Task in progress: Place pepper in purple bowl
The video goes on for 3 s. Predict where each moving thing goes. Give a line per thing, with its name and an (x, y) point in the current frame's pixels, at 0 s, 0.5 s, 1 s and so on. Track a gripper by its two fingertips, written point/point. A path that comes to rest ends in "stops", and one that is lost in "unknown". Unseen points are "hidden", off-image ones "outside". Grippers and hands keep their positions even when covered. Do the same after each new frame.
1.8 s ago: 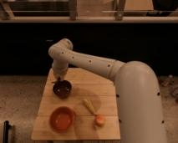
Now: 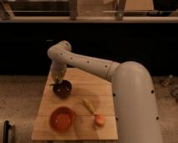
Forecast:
small green pepper: (56, 84) (55, 87) (56, 89) (59, 91) (61, 92) (61, 92) (63, 92)
robot's right gripper: (57, 81)/(55, 81) (56, 83)/(55, 83) (56, 86)/(55, 86) (58, 89)/(57, 89) (62, 90)/(56, 88) (67, 92)/(51, 87) (67, 92)/(49, 86)

